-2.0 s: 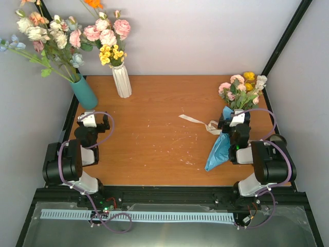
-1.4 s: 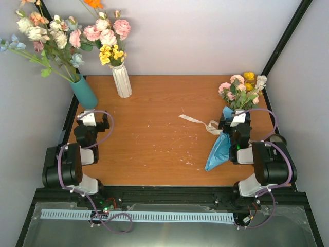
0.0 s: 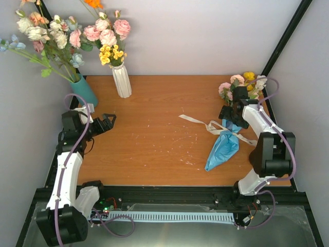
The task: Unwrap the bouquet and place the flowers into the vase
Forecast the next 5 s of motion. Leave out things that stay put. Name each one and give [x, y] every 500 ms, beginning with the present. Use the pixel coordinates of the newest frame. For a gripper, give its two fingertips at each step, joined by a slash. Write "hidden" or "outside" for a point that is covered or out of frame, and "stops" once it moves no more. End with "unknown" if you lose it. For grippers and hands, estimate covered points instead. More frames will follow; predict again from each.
pink, yellow and white flower bunch: [241, 95] [239, 95] [217, 95] [199, 94] stops
blue wrapping paper: [225, 141] [221, 141] [200, 141] [184, 141] stops
cream ribbon: [217, 129] [213, 128] [195, 129] [180, 130] stops
robot's left gripper: [102, 122]/[115, 116] [103, 125]/[117, 119] [104, 125]/[117, 120] [108, 126]/[120, 121] [127, 128]/[139, 124] [148, 125]/[158, 118] [155, 127]/[163, 117] [161, 129]/[166, 121] [164, 126]/[167, 122] [164, 123]/[164, 122] [155, 120]/[155, 120]
robot's right gripper: [223, 117]/[241, 124] [223, 125]/[233, 129] [196, 126]/[205, 127] [178, 126]/[188, 128] [185, 120]/[202, 122] [193, 127]/[211, 130] [195, 128]/[212, 131] [199, 126]/[218, 130] stops

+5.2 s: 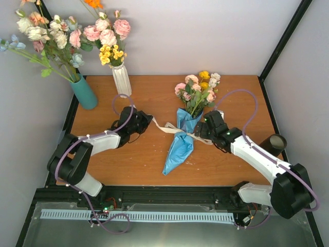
cream ribbon: [178, 131] [176, 130] [175, 129] [173, 127] [170, 126] [166, 126] [165, 129] [162, 129] stops
robot's left gripper: [152, 117]/[152, 117] [147, 117]/[147, 117] [146, 118]/[146, 118] [138, 116]/[138, 116] [122, 107]/[122, 107] [106, 101]/[106, 101] [119, 131]/[132, 120] [147, 132]/[158, 123] [161, 137]/[169, 124] [166, 134]/[170, 123] [167, 124]/[168, 124]
robot's right gripper: [198, 127]/[217, 131] [185, 121]/[203, 124] [181, 125]/[192, 127] [183, 125]/[191, 127] stops

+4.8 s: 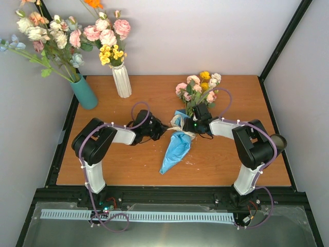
blue wrapping paper: [178, 141] [178, 141] [175, 140] [170, 138] stops
cream ribbon: [163, 129] [161, 128] [155, 127] [152, 126] [151, 127] [151, 127] [151, 127] [151, 127] [152, 126] [154, 123] [157, 120]
robot's left gripper: [168, 128]/[169, 127] [157, 120]/[157, 120] [136, 117]/[136, 117] [116, 111]/[116, 111] [111, 113]/[127, 106] [135, 125]/[149, 124] [144, 135]/[156, 135] [146, 136]/[157, 137] [146, 137]/[157, 137] [153, 143]/[164, 146] [160, 146]/[160, 146]
robot's right gripper: [184, 126]/[193, 128] [184, 126]/[193, 128] [184, 126]/[193, 128] [182, 125]/[191, 127] [182, 121]/[195, 121] [189, 139]/[204, 136] [185, 139]/[198, 134] [186, 136]/[187, 135] [188, 129]/[189, 129] [188, 112]/[188, 112] [198, 99]/[198, 99]

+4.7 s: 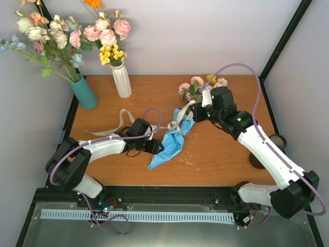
cream ribbon: [155, 122] [158, 119] [161, 116] [151, 112] [143, 116] [140, 120] stops
robot's left gripper: [156, 147]/[164, 149] [158, 143]/[158, 143] [158, 146]/[158, 146] [160, 149]/[160, 149] [160, 149]/[161, 149] [154, 142]/[164, 144] [166, 142]/[177, 145] [175, 144]/[185, 147] [180, 146]/[181, 146] [174, 147]/[174, 147] [170, 148]/[172, 149]
robot's right gripper: [190, 107]/[191, 107] [211, 96]/[212, 96] [211, 92]/[212, 92] [164, 72]/[164, 72] [141, 82]/[150, 81] [160, 86]/[177, 81] [197, 119]/[214, 121] [186, 125]/[198, 130] [183, 126]/[186, 127] [183, 127]/[183, 127] [186, 126]/[187, 126]

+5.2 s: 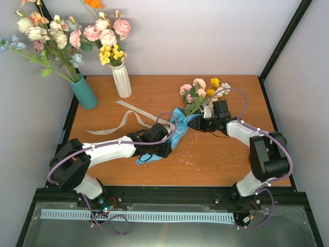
pink, yellow and white flower bunch: [202, 98] [202, 98] [202, 98] [202, 98] [202, 98] [204, 98] [206, 99] stops
blue wrapping paper: [169, 137] [169, 137] [168, 137] [168, 137] [165, 135] [165, 133] [166, 131] [165, 130] [165, 131] [165, 131] [165, 128]
cream ribbon: [139, 119] [139, 119] [139, 119] [139, 119] [139, 119] [140, 119] [144, 120] [144, 119] [145, 120] stops
robot's left gripper: [165, 149]/[171, 151] [166, 146]/[177, 149] [169, 144]/[176, 145] [170, 144]/[174, 145] [169, 142]/[170, 142] [163, 136]/[163, 136] [161, 135]/[161, 135] [164, 136]/[164, 136] [165, 137]/[165, 137] [166, 138]/[166, 138] [165, 135]/[165, 135]
robot's right gripper: [188, 125]/[191, 126] [180, 129]/[186, 127] [174, 129]/[181, 127] [173, 133]/[177, 131] [175, 134]/[175, 134] [178, 139]/[179, 139] [182, 147]/[183, 147] [175, 133]/[184, 131] [166, 119]/[175, 116] [169, 124]/[170, 123] [174, 122]/[174, 122]

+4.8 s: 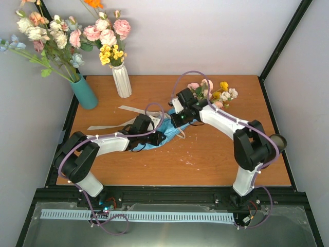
blue wrapping paper: [165, 130] [164, 124] [163, 120] [161, 122] [160, 125] [160, 125] [160, 124] [162, 121] [163, 117] stops
cream ribbon: [145, 120] [151, 119] [156, 121] [156, 125] [156, 126] [157, 126] [160, 122] [166, 119] [173, 119] [180, 132] [184, 142]
robot's left gripper: [165, 137]/[165, 137] [162, 129]/[162, 129] [155, 126]/[155, 126] [157, 131]/[157, 131] [157, 134]/[157, 134] [158, 134]/[158, 134] [157, 134]/[157, 134] [155, 130]/[155, 130] [153, 126]/[153, 126] [152, 125]/[152, 125] [136, 117]/[153, 118]
robot's right gripper: [172, 123]/[172, 123] [180, 129]/[180, 129] [184, 152]/[185, 152] [172, 138]/[180, 136] [159, 120]/[168, 118] [161, 120]/[164, 118] [168, 113]/[169, 113] [189, 119]/[189, 119] [204, 127]/[204, 127] [201, 138]/[208, 137] [190, 137]/[209, 135]

